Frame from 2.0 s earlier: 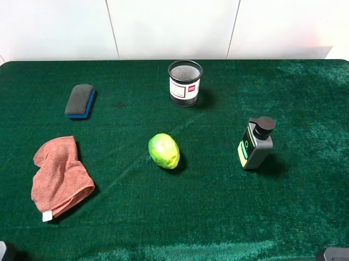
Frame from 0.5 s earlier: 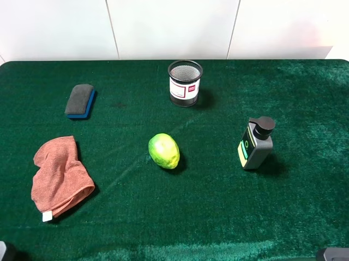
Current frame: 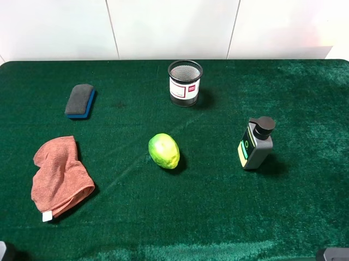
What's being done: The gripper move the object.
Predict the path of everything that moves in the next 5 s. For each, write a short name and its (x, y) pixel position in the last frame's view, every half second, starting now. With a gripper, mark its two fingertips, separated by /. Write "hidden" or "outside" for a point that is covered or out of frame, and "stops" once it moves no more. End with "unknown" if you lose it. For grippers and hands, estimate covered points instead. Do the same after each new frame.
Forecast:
black robot gripper: outside (318, 83)/(348, 83) (287, 98)/(341, 100) (262, 111)/(316, 112) (249, 120)/(300, 120) (244, 129)/(291, 128) (239, 137)/(285, 135) (237, 143)/(282, 143) (236, 148)/(280, 148) (238, 150)/(278, 150) (247, 151)/(270, 150)

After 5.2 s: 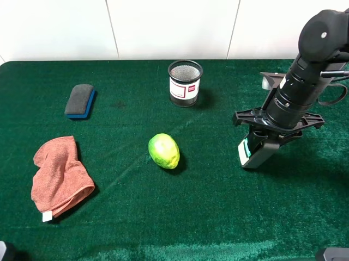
dark gray pump bottle: (261, 146) (264, 139) (266, 131) (265, 123) (246, 112) (225, 98) (200, 89) (152, 88) (121, 100) (115, 117) (115, 127)
black robot gripper: (250, 152)/(267, 150) (253, 145)/(270, 143) (255, 139)/(273, 136) (254, 132)/(272, 129) (235, 120)/(254, 118) (213, 106)/(234, 104) (188, 98)/(209, 97) (141, 99)/(161, 97) (112, 110)/(131, 107) (106, 128)/(125, 124) (107, 138)/(125, 133)

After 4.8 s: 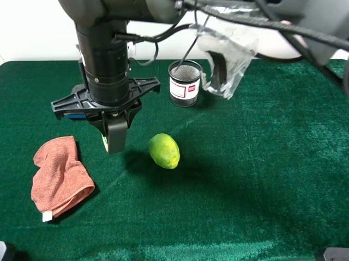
dark gray pump bottle: (115, 126) (117, 129) (118, 139) (117, 140) (115, 141) (111, 140) stops
black robot gripper: (106, 137)/(125, 132) (109, 140)/(126, 135) (110, 149)/(128, 144) (110, 151)/(128, 145) (103, 153)/(133, 142) (87, 147)/(136, 131) (73, 130)/(125, 116) (59, 110)/(118, 96) (60, 82)/(124, 64) (113, 71)/(174, 46) (177, 77)/(234, 49)

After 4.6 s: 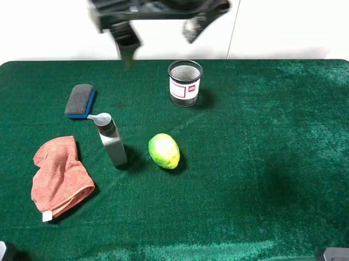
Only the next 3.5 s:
black robot gripper: (129, 68)/(189, 42) (196, 81)/(251, 51) (247, 91)/(299, 59) outside outside outside outside outside

